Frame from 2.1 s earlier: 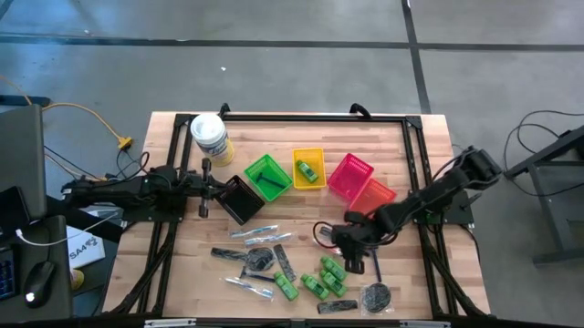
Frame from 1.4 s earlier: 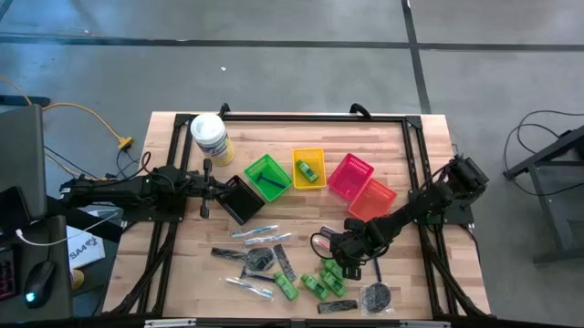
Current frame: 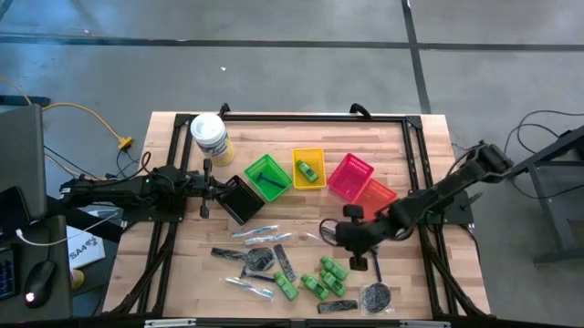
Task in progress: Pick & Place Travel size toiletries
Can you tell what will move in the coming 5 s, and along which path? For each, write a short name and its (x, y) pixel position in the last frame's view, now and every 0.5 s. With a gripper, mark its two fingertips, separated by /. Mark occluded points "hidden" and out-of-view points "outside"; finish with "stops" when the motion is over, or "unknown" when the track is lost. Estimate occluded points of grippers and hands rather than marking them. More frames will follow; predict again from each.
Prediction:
pink toothbrush in clear wrapper: (328, 242) (339, 220) (354, 203) (365, 195) (367, 193) (366, 193) (365, 194) (344, 192) (323, 190) (297, 189) (258, 193)
robot's right gripper: (336, 244)/(336, 244) (345, 226)/(345, 225) (357, 207)/(356, 206) (364, 201)/(364, 200) (364, 199)/(364, 199) (364, 200)/(364, 199) (364, 200)/(363, 199) (362, 194)/(362, 193) (343, 191)/(343, 190) (299, 193)/(299, 192) (267, 201)/(267, 200)

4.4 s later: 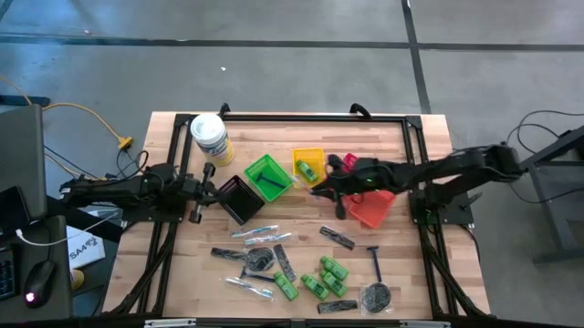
pink toothbrush in clear wrapper: (306, 188) (263, 194) (245, 188) (242, 190) (239, 192) (237, 194) (237, 196) stops
robot's right gripper: (308, 192)/(308, 192) (272, 200)/(272, 199) (248, 192)/(248, 191) (238, 194)/(238, 193) (240, 196)/(240, 195) (242, 197)/(242, 196) (243, 199)/(243, 198) (243, 201)/(243, 200) (243, 204)/(243, 200) (239, 225)/(239, 224) (283, 186)/(283, 186)

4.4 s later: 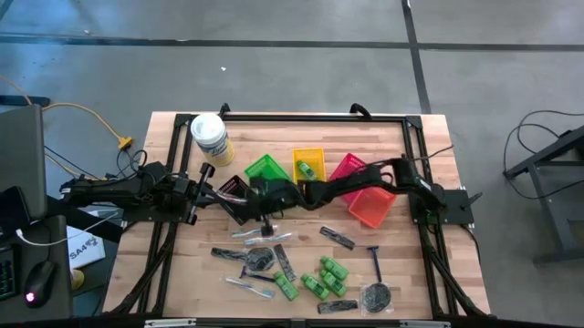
robot's left gripper: (225, 200)/(225, 200) (230, 195)/(230, 195) (230, 196)/(230, 196) (232, 196)/(232, 196) (232, 196)/(232, 196) (232, 197)/(232, 197) (232, 197)/(232, 197) (232, 197)/(232, 197) (232, 198)/(232, 198) (232, 199)/(232, 199) (234, 212)/(234, 212)
robot's right gripper: (238, 218)/(238, 215) (269, 196)/(269, 196) (342, 184)/(342, 184) (372, 188)/(372, 188) (367, 193)/(367, 193) stops

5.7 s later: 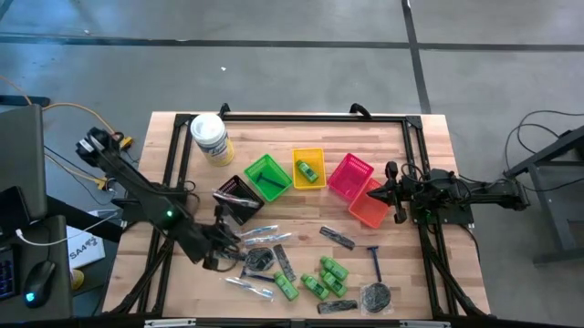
black comb in clear wrapper: (230, 255) (230, 255) (230, 255) (230, 255) (230, 255) (230, 255) (231, 256) (230, 246) (225, 234) (224, 228) (224, 225)
robot's left gripper: (241, 240)/(241, 241) (236, 248)/(233, 262) (234, 247)/(231, 262) (236, 247)/(233, 262) (237, 248)/(235, 261) (234, 253)/(233, 260) (236, 254)/(233, 262) (236, 242)/(232, 250) (226, 228)/(222, 236) stops

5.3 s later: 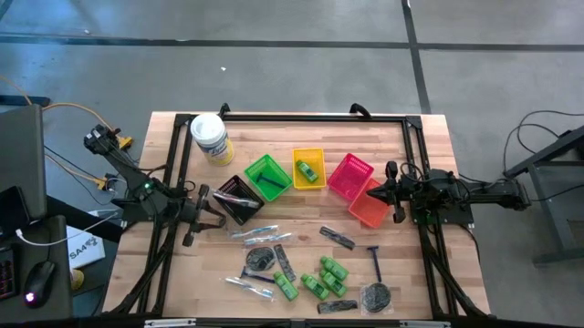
black comb in clear wrapper: (224, 222) (237, 212) (291, 200) (319, 185) (348, 170) (363, 171) (361, 161) (355, 168) (352, 173) stops
robot's left gripper: (226, 218)/(224, 226) (239, 207)/(239, 216) (290, 196)/(290, 205) (330, 191)/(329, 199) (348, 168)/(347, 175) (367, 168)/(368, 174) (362, 156)/(365, 162) (357, 164)/(358, 171) (355, 167)/(356, 174) (353, 169)/(354, 177) (354, 168)/(356, 181)

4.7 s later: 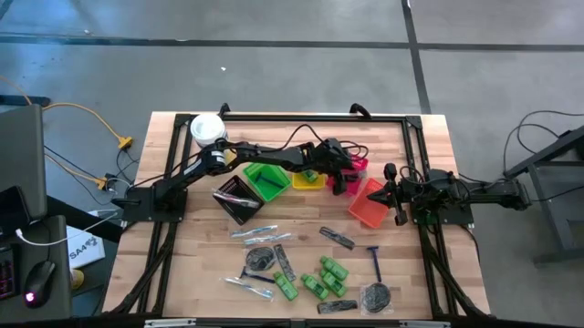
robot's left gripper: (354, 169)/(356, 180) (353, 164)/(354, 178) (342, 169)/(342, 181) (353, 169)/(351, 182) (354, 169)/(353, 182) (353, 169)/(352, 181) (341, 157)/(339, 171) (284, 146)/(285, 153) (231, 175)/(231, 175) (224, 182)/(224, 182) (227, 186)/(227, 186)
robot's right gripper: (367, 197)/(367, 197) (367, 197)/(367, 197) (368, 197)/(368, 197) (367, 196)/(367, 196) (367, 196)/(367, 196) (367, 195)/(367, 195) (367, 196)/(367, 196) (367, 194)/(367, 194) (367, 194)/(367, 194) (366, 191)/(366, 191) (364, 181)/(364, 181)

